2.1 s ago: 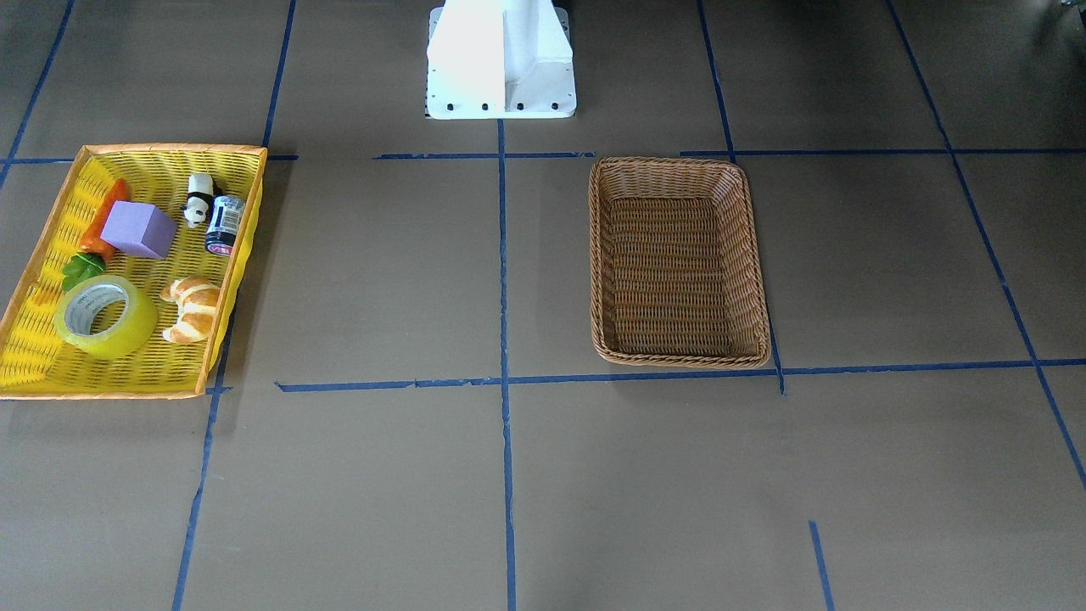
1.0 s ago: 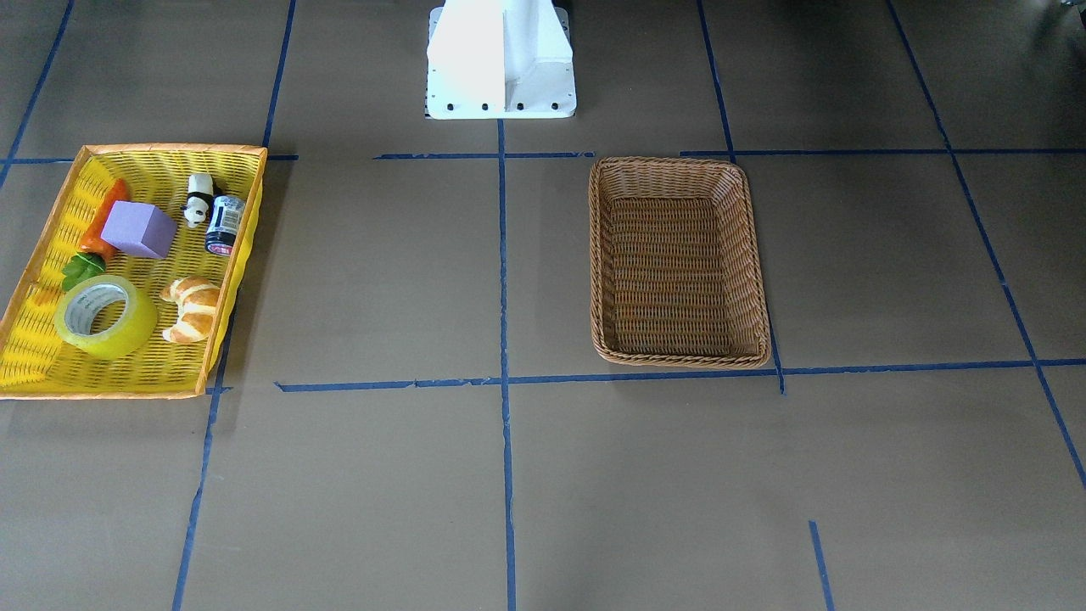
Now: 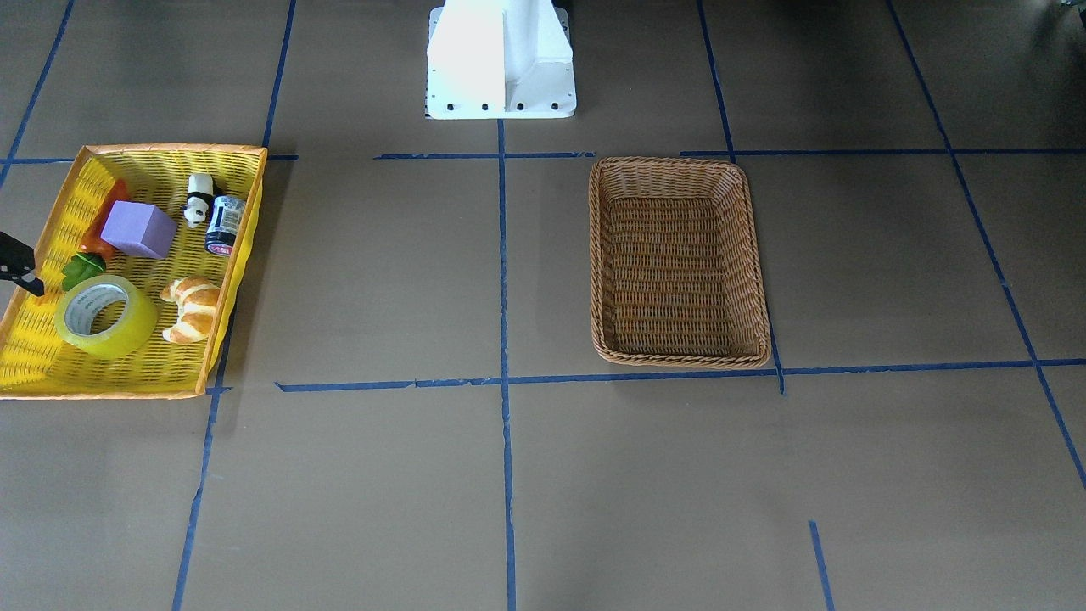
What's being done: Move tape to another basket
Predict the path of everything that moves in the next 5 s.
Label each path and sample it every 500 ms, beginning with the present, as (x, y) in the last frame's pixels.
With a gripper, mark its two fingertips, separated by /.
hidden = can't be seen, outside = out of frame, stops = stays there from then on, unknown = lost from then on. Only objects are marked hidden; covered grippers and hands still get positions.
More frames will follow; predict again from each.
yellow tape roll: (105, 316) (105, 316) (105, 316) (105, 316) (108, 319) (111, 323) (128, 334) (169, 337) (218, 328) (262, 288) (304, 240)
robot's left gripper: outside outside outside outside outside outside outside outside outside/(1083, 213) (1007, 246)/(950, 222) (855, 231)/(814, 198)
robot's right gripper: (35, 291)/outside (92, 319)/(23, 348) (97, 319)/(30, 346) (105, 321)/(44, 346) (96, 331)/(74, 341) (91, 335)/(78, 341) (105, 348)/(91, 352) (139, 358)/(126, 361) (200, 343)/(189, 346) (249, 312)/(240, 316) (282, 278)/(274, 284)

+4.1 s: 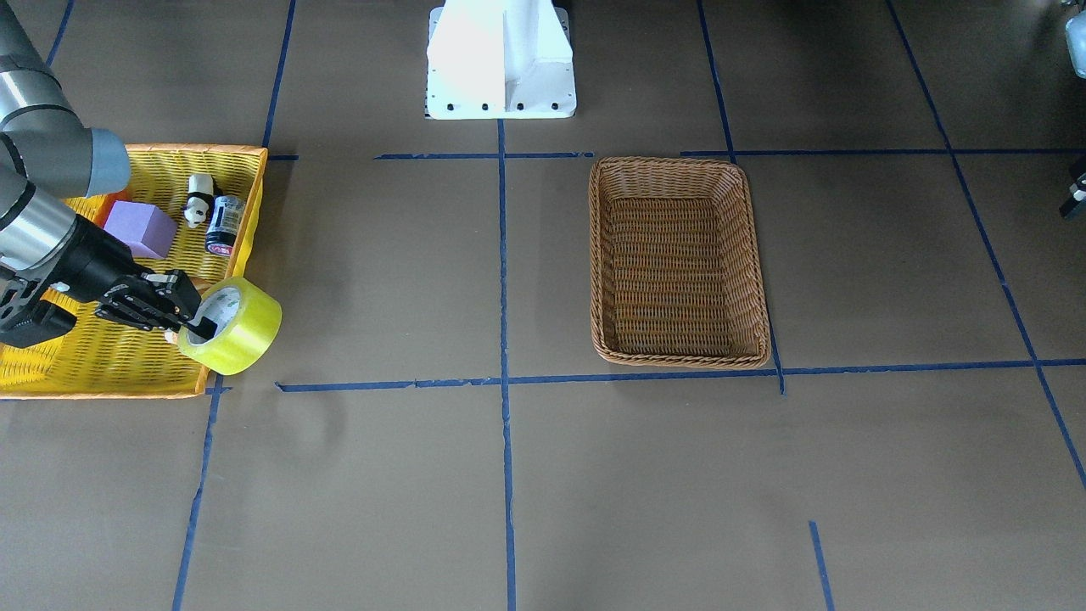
yellow tape roll: (229, 326) (271, 277) (313, 229) (355, 181) (391, 123) (426, 64) (446, 28) (461, 17) (478, 9) (489, 4) (495, 3)
robot's left gripper: outside/(1064, 217) (971, 244)/(919, 218) (823, 224)/(783, 190) (700, 176)/(665, 133) (612, 104)/(588, 44) (550, 39)/outside (525, 17)/outside (509, 2)/outside outside outside outside
robot's right gripper: (215, 336)/(205, 339) (256, 305)/(248, 309) (290, 269)/(283, 275) (346, 213)/(341, 222) (408, 141)/(405, 152) (444, 78)/(443, 91) (462, 47)/(461, 61) (480, 35)/(480, 49) (493, 27)/(493, 41) (504, 16)/(504, 31) (506, 16)/(506, 30)

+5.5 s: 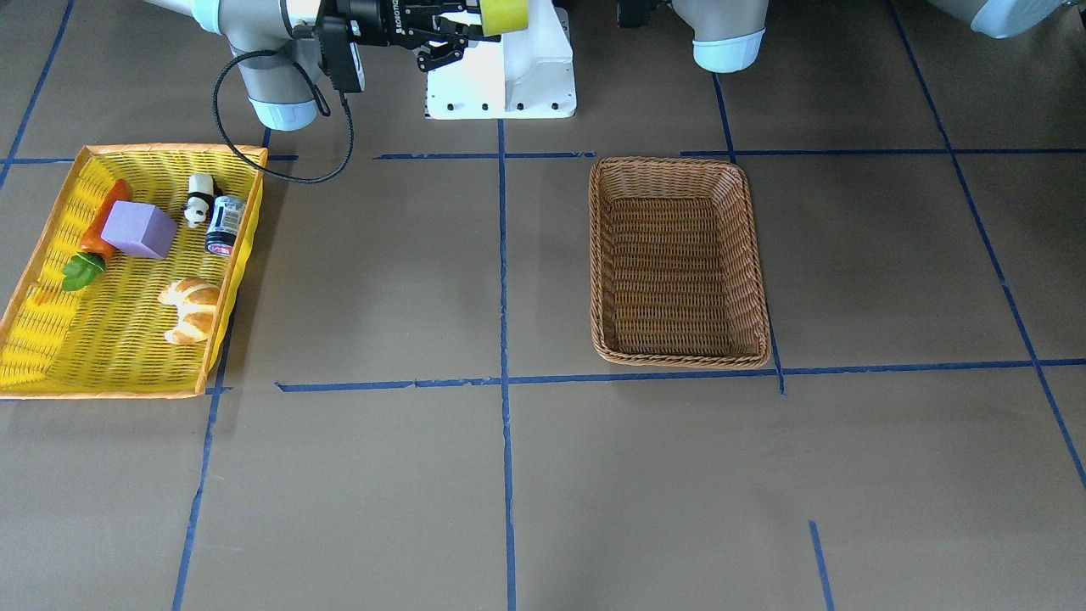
yellow tape roll: (504, 3) (509, 0) (531, 51) (557, 110) (583, 167) (625, 200) (667, 232) (679, 247) (682, 258) stops
robot's left gripper: outside outside outside (511, 35)/(506, 22) (550, 157)/(542, 150) (607, 221)/(597, 218) (644, 242)/(633, 241) (681, 246)/(655, 246) (761, 247)/(701, 235) (984, 252)/(915, 230) outside/(1080, 185)
robot's right gripper: outside/(503, 42) outside/(492, 58) (479, 18)/(470, 86) (432, 109)/(396, 154) (362, 201)/(304, 222) (244, 225)/(170, 242) (98, 215)/(13, 240) outside outside outside outside

